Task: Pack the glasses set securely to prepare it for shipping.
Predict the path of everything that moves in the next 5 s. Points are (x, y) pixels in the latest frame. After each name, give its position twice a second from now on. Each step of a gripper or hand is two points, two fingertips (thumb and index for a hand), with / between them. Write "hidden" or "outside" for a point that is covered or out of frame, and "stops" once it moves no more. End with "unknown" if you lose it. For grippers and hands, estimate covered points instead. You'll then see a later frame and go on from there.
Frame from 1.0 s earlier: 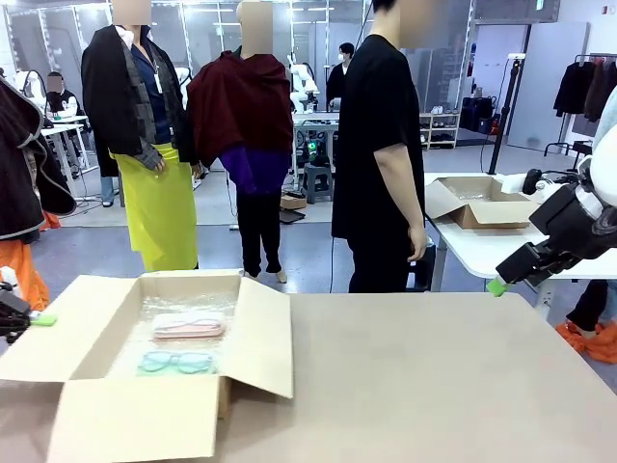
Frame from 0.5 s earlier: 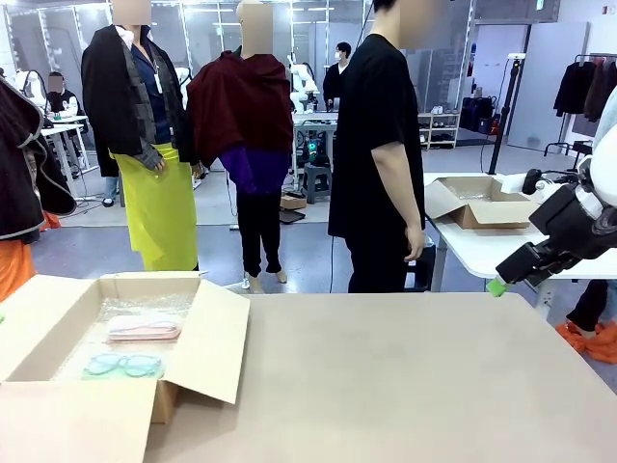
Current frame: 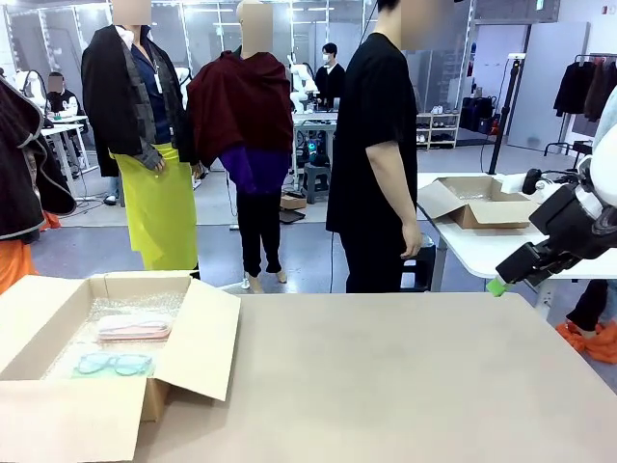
open cardboard box with bubble wrap: (482, 202) (482, 202) (482, 202) (482, 201) (472, 191) (449, 184) (322, 302) (316, 334) (312, 339) stops
hand on the left: (417, 252)/(408, 258) (421, 234)/(413, 242) (425, 214)/(419, 224) (427, 197)/(425, 209) (408, 175)/(411, 187) (363, 139)/(380, 155) (240, 225)/(226, 229) (232, 252)/(217, 255) (222, 260)/(201, 263) (328, 240)/(330, 240) (376, 261)/(373, 267)
hand on the right: outside outside outside (473, 175)/(484, 180) (452, 161)/(464, 163) (402, 148)/(412, 152) (369, 240)/(377, 240) (364, 266)/(374, 263) (372, 265)/(381, 268) (403, 254)/(411, 254) outside
robot's left gripper: outside outside outside outside outside outside outside outside/(29, 233) (12, 270)/(34, 247) (21, 275)/(39, 247) (19, 276)/(38, 249)

